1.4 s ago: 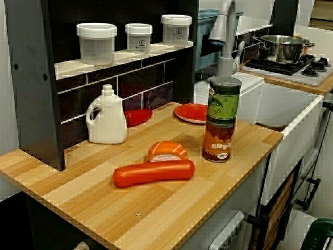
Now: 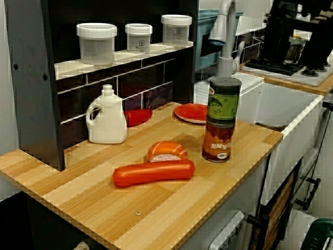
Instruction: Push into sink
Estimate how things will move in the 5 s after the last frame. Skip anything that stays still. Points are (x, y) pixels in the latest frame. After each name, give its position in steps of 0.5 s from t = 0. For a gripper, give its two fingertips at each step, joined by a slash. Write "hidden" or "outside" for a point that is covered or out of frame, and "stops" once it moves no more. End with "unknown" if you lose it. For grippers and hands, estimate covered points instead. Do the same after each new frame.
black robot gripper: (268, 61)/(310, 66) (239, 74)/(280, 78) (209, 86)/(250, 91) (194, 103)/(235, 108) (191, 124)/(230, 128) (180, 138)/(219, 142) (172, 144)/(211, 147) (177, 143)/(216, 146) (181, 142)/(222, 145) (183, 150)/(223, 153) (185, 159)/(224, 160)

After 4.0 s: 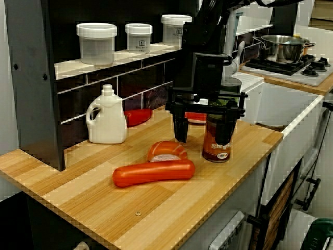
green can: (223, 99) (224, 99) (225, 99) (231, 95) (238, 89) (243, 97) (249, 113) (255, 129) (256, 132) stops
orange beans can: (218, 140) (218, 139) (218, 139) (224, 134) (231, 128) (233, 126) (234, 124) (235, 123) (237, 119) (239, 114) (240, 110)
red plate: (199, 114) (199, 114) (199, 114) (199, 114) (199, 114) (196, 115) (191, 116) (187, 118) stops
black robot gripper: (181, 142)/(222, 145) (183, 150)/(223, 153) (185, 159)/(224, 160) (194, 157)/(231, 158) (207, 148)/(242, 146) (218, 142)/(251, 137) (227, 139)/(259, 133) (236, 137)/(266, 128) (246, 129)/(275, 119) (257, 119)/(284, 109) (268, 110)/(293, 99)

